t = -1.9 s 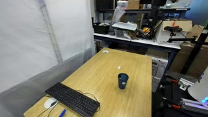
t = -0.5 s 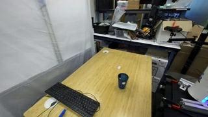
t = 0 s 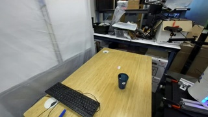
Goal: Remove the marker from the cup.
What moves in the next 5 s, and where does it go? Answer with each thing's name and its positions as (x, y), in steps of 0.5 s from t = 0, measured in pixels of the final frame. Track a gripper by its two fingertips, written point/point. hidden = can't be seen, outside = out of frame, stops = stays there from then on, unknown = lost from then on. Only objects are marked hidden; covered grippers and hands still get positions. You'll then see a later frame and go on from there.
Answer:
gripper: (147, 30)/(145, 32) (141, 43)/(140, 47) (135, 51)/(131, 55) (133, 54)/(129, 58) (133, 58)/(129, 63) (130, 61)/(126, 66) (127, 67)/(122, 72) (125, 68)/(120, 72) (124, 71)/(119, 76) (124, 74)/(121, 76) (123, 75)/(121, 77)

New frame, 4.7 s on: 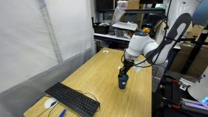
black and white marker: (121, 81) (121, 81) (121, 81) (121, 81) (121, 81) (120, 80) (118, 79) (117, 73) (121, 64) (133, 64) (137, 67)
gripper: (124, 74)/(121, 76) (123, 75)/(121, 77) (123, 76)/(121, 78) (121, 77)/(119, 79) (122, 76)/(119, 79) (120, 77)/(119, 78) (118, 75)/(117, 76) (119, 69)/(118, 70) (122, 59)/(120, 60) (133, 59)/(132, 60) (138, 63)/(137, 64)

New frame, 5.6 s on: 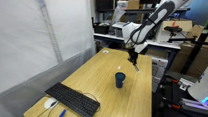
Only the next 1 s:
black and white marker: (136, 68) (127, 75) (127, 76)
gripper: (135, 64)/(134, 65) (128, 70)/(125, 76) (128, 69)/(125, 77)

